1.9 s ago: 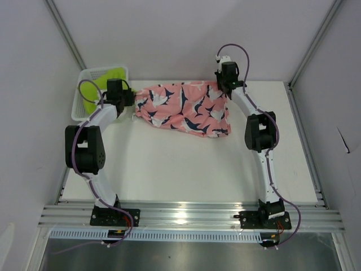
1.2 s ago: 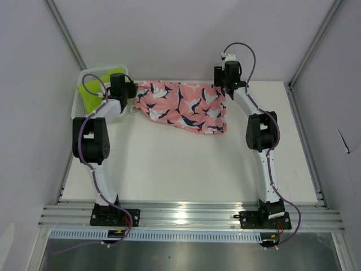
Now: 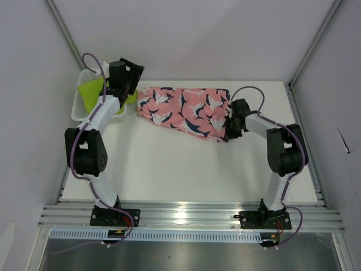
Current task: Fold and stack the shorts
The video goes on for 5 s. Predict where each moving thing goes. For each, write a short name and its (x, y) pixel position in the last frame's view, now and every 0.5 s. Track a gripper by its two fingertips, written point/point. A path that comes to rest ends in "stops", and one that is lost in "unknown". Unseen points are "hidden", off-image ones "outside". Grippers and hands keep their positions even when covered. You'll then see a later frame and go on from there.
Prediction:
pink shark-print shorts: (188, 111) (198, 116) (199, 116) (199, 117) (202, 123) stops
robot's left gripper: (137, 84)/(143, 68) (146, 100)/(159, 88) (159, 104)/(170, 97) (164, 110)/(173, 104) (163, 111)/(173, 103) (156, 105)/(169, 97) (145, 115)/(157, 109) (142, 110)/(155, 104) (145, 109)/(155, 105) (147, 108)/(155, 105) (152, 107)/(152, 107)
robot's right gripper: (225, 138)/(226, 138) (237, 132)/(242, 133) (204, 122)/(204, 122) (198, 138)/(198, 138) (206, 147)/(206, 147) (214, 138)/(216, 139) (234, 113)/(240, 115) (235, 108)/(241, 110) (234, 105)/(240, 107) (236, 105)/(236, 105) (238, 106)/(238, 106)

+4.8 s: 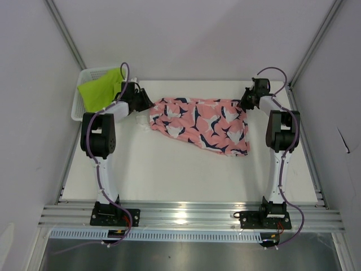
pink shark-print shorts: (204, 124) (205, 124) (205, 126) (207, 126) (207, 126) (207, 126) (206, 124) (207, 121) (208, 116) stops
robot's left gripper: (150, 107)/(153, 106) (150, 108)/(154, 107) (149, 116)/(154, 114) (146, 120)/(154, 116) (150, 120)/(156, 116) (158, 116)/(159, 116) (159, 104)/(159, 104) (158, 96)/(158, 96) (157, 97)/(163, 95) (154, 97)/(167, 92) (152, 99)/(166, 94)
robot's right gripper: (238, 106)/(238, 106) (238, 106)/(238, 106) (238, 107)/(238, 107) (238, 107)/(238, 107) (238, 107)/(238, 107) (238, 108)/(238, 108) (241, 107)/(241, 107) (249, 97)/(249, 97) (247, 97)/(248, 98) (242, 96)/(251, 100) (201, 103)/(201, 103)

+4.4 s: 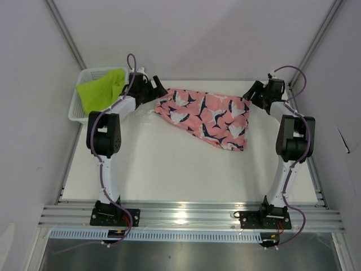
pink shark-print shorts: (208, 116) (208, 116) (208, 119) (212, 131) (212, 132) (211, 132) (213, 134) (219, 139) (220, 139) (218, 137) (217, 135)
robot's left gripper: (154, 98)/(167, 93) (152, 98)/(166, 93) (151, 108)/(166, 103) (148, 131)/(163, 125) (144, 135)/(159, 129) (140, 136)/(154, 129) (140, 139)/(155, 132) (153, 145)/(167, 139) (161, 144)/(173, 139) (168, 141)/(180, 137) (174, 137)/(183, 135)
robot's right gripper: (243, 96)/(252, 101) (203, 101)/(203, 101) (191, 123)/(191, 123) (208, 150)/(208, 150) (188, 141)/(199, 139) (172, 135)/(177, 135) (175, 139)/(177, 141) (188, 157)/(192, 158) (186, 152)/(194, 153) (190, 141)/(195, 142) (188, 136)/(190, 137)

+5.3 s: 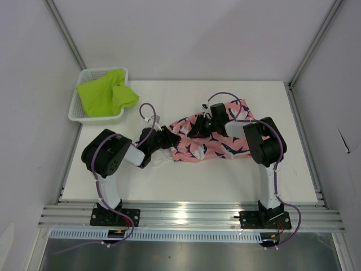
pink shark-print shorts: (217, 134) (222, 136) (225, 136) (226, 136) (227, 136) (228, 135) (228, 135) (226, 136) (224, 137) (211, 135) (202, 132)
robot's left gripper: (177, 138)/(180, 137) (179, 135)/(179, 135) (175, 138)/(175, 138) (173, 138)/(173, 138) (173, 140)/(173, 140) (163, 142)/(179, 136) (162, 145)/(177, 138) (170, 144)/(180, 136) (175, 137)/(175, 137) (169, 129)/(169, 129) (164, 114)/(164, 114)
robot's right gripper: (188, 136)/(190, 137) (190, 140)/(198, 141) (185, 150)/(198, 143) (178, 160)/(189, 146) (177, 152)/(184, 143) (185, 145)/(185, 145) (183, 146)/(183, 146) (180, 148)/(180, 148) (175, 154)/(178, 150) (212, 129)/(213, 129) (200, 131)/(200, 131)

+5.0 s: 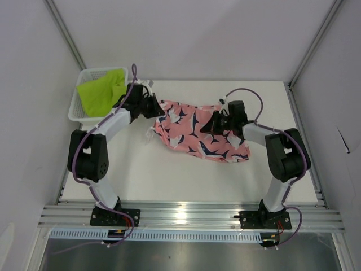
pink shark-print shorts: (202, 132) (201, 131) (196, 132) (184, 146) (176, 151) (175, 152) (176, 153) (177, 155) (179, 154) (181, 153) (184, 152)
robot's left gripper: (164, 114)/(164, 114) (164, 111)/(164, 111) (164, 110)/(164, 110) (172, 117)/(172, 117) (161, 114)/(162, 114) (158, 114)/(158, 114) (166, 120)/(166, 120) (177, 127)/(178, 127) (189, 133)/(191, 133) (190, 136)/(199, 138) (183, 128)/(201, 129)
robot's right gripper: (200, 131)/(200, 131) (191, 143)/(191, 143) (182, 146)/(182, 146) (159, 161)/(159, 161) (149, 156)/(150, 158) (162, 142)/(165, 144) (195, 138)/(195, 138) (202, 141)/(202, 141) (201, 139)/(201, 139) (200, 139)/(200, 139) (212, 138)/(214, 138)

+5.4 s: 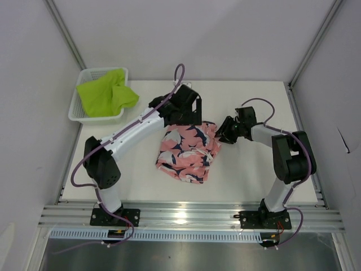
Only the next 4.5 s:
robot's left gripper: (178, 122)/(198, 122) (171, 145)/(190, 147) (181, 149)/(191, 152) (186, 159)/(186, 159) (188, 161)/(189, 161) (199, 168)/(200, 169) (202, 162)/(203, 162) (203, 165)/(204, 166) (205, 167)/(206, 168) (204, 169)/(204, 169)
robot's right gripper: (214, 136)/(219, 140) (216, 136)/(224, 146) (206, 141)/(211, 146) (209, 142)/(209, 142) (207, 137)/(207, 137) (204, 134)/(204, 134) (203, 135)/(203, 135) (200, 134)/(200, 134) (195, 130)/(195, 130) (203, 138)/(203, 138)

